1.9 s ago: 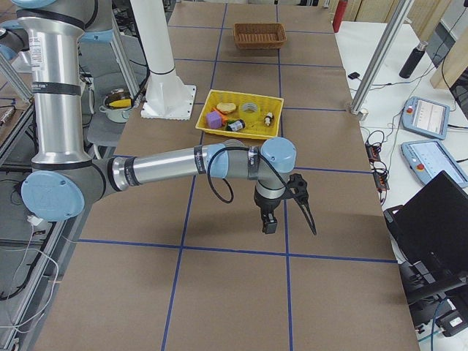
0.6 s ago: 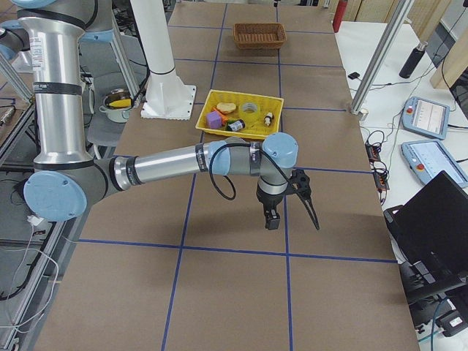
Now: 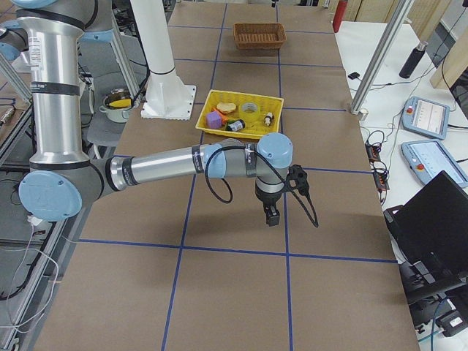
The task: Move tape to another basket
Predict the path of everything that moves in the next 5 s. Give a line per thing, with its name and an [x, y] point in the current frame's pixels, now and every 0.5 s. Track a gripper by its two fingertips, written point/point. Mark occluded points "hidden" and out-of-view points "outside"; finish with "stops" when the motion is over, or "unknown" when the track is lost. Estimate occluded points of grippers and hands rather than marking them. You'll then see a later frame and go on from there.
robot's right gripper: [262, 197]/[270, 221] [257, 195]/[263, 220] [255, 180]/[261, 204] [260, 156]/[265, 177] [259, 123]/[262, 140] [249, 104]/[251, 119] [246, 105]/[247, 118] [245, 111]/[245, 123] [246, 112]/[247, 123] [249, 111]/[250, 122] [249, 114]/[250, 121]

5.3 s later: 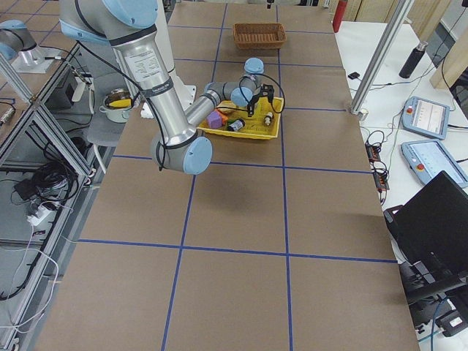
yellow tape roll: [251, 108] [257, 94] hidden hidden [240, 46] [241, 42] [242, 40] [242, 38] [239, 35] stops
robot's left gripper: [269, 8]/[266, 14] [269, 10]/[266, 14] [271, 15]/[269, 16] [271, 20]/[270, 19] [269, 27]/[268, 23] [266, 29]/[267, 23] [258, 40]/[263, 28] [251, 35]/[258, 21] [245, 35]/[251, 19] [241, 34]/[247, 18] [239, 34]/[244, 20]
robot's right gripper: [249, 113]/[249, 116] [253, 98]/[253, 102] [253, 84]/[252, 88] [245, 66]/[245, 70] [239, 56]/[238, 60] [238, 51]/[237, 55] [240, 48]/[238, 52] [239, 48]/[238, 52] [236, 44]/[234, 47] stops

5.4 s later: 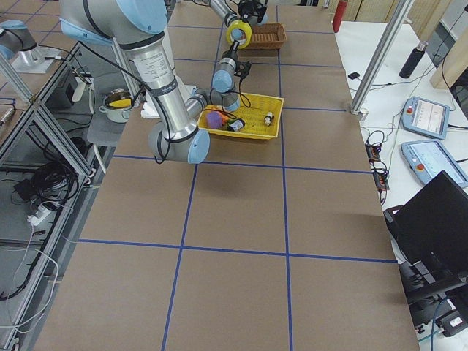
yellow tape roll: [238, 34] [238, 34] [246, 30] [254, 26] [262, 22] [268, 18] [273, 16] [269, 21] [265, 26] [261, 31] [256, 35]
robot's left gripper: [238, 33]/[242, 22] [239, 30]/[240, 26] [239, 29]/[240, 25] [245, 26]/[246, 22] [260, 20]/[261, 17] [267, 22]/[267, 20] [271, 20]/[271, 19] [271, 22]/[271, 22] [264, 30]/[265, 31] [258, 38]/[258, 40] [253, 44]/[254, 45]
robot's right gripper: [236, 42]/[234, 45] [236, 42]/[234, 46] [237, 41]/[230, 55] [242, 51]/[237, 67] [255, 62]/[253, 81] [272, 94]/[274, 113] [283, 135]/[287, 154] [287, 163]/[296, 182] [286, 172]/[296, 191] [283, 173]/[293, 192] [281, 173]/[290, 192]

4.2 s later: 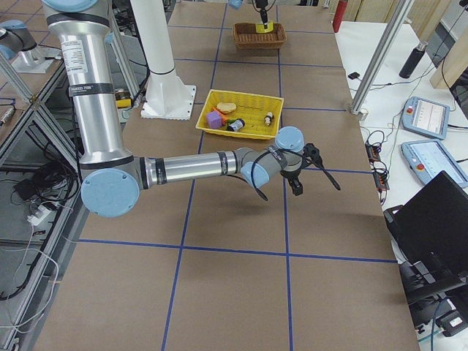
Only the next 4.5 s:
yellow tape roll: [264, 28] [259, 32] [255, 36] stops
robot's left gripper: [262, 33]/[263, 34] [256, 41]/[257, 42] [253, 44]/[253, 46] [254, 39]/[254, 44] [257, 28]/[258, 32] [262, 15]/[259, 20] [263, 2]/[260, 8] stops
robot's right gripper: [285, 173]/[295, 192] [283, 173]/[292, 192] [280, 173]/[289, 192] [280, 172]/[289, 191] [282, 170]/[290, 190] [281, 168]/[290, 189] [266, 193]/[275, 216] [261, 198]/[269, 220] [260, 197]/[269, 219] [260, 194]/[268, 216]

